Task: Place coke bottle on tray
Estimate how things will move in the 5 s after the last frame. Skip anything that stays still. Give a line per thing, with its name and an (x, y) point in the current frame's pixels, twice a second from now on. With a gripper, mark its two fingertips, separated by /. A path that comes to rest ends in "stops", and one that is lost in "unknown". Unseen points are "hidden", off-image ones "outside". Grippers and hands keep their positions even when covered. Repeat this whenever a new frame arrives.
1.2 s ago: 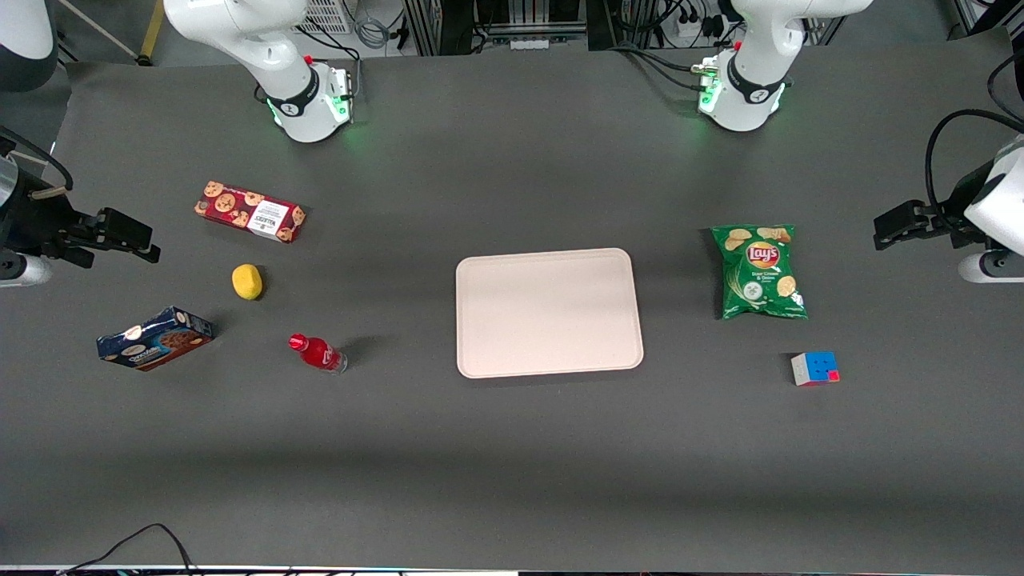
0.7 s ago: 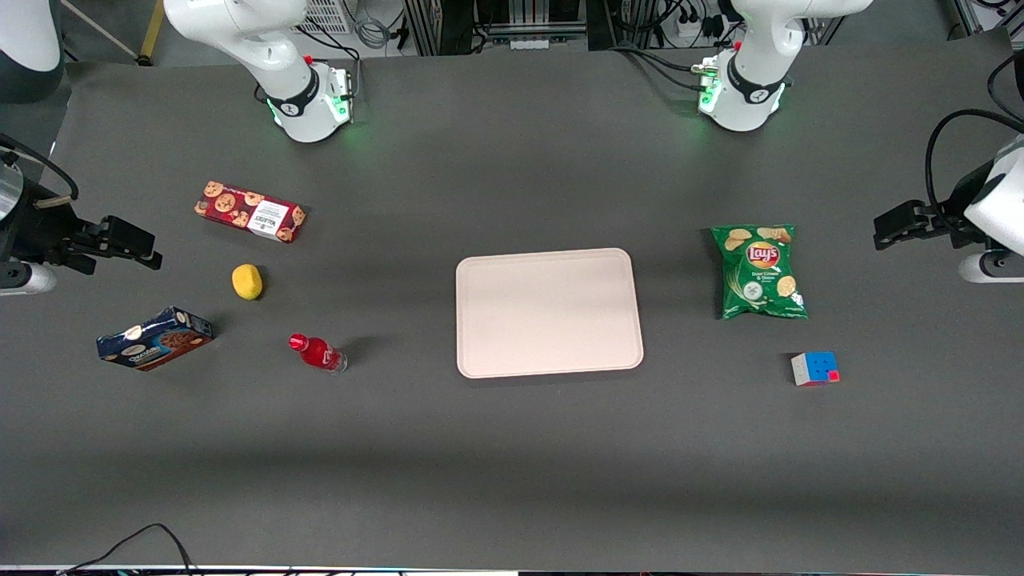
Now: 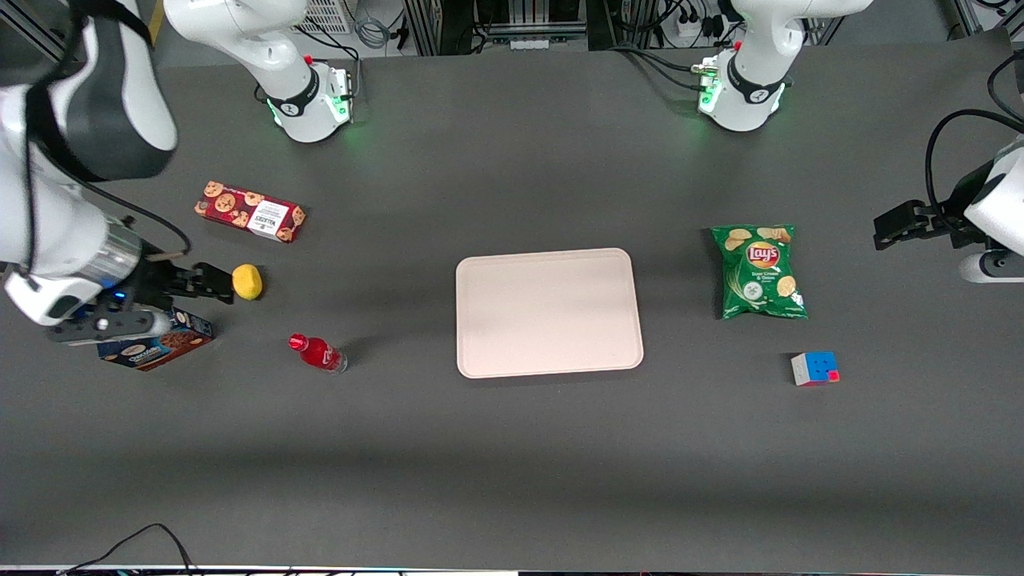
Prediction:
red coke bottle: (318, 352) (318, 352) (318, 352) (318, 352) (317, 352) (312, 343) (325, 300) (395, 268) (463, 291) (479, 314) (483, 317)
gripper: (174, 306)/(231, 300) (239, 329)/(289, 321) (277, 353)/(323, 344) (281, 352)/(325, 343) (297, 351)/(314, 348) (289, 343)/(307, 339) (286, 289)/(307, 285) (377, 243)/(398, 241) (452, 287)/(472, 287) (476, 315)/(494, 315) (475, 313)/(492, 314)

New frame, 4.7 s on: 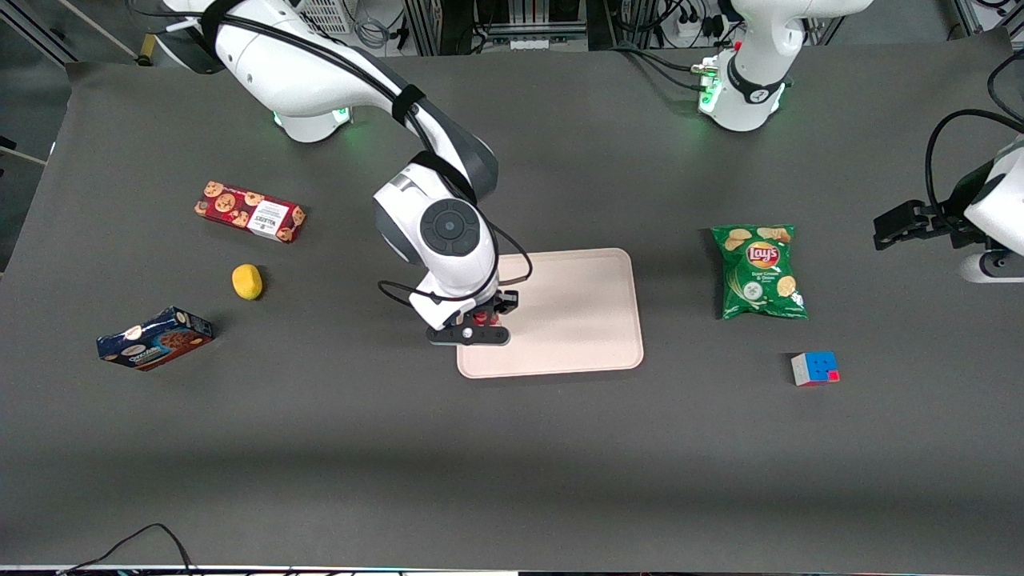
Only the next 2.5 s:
gripper: (476, 315)/(493, 315) (474, 313)/(493, 313) (457, 315)/(505, 317) (363, 311)/(421, 311) (185, 292)/(246, 287) (110, 258)/(169, 256)

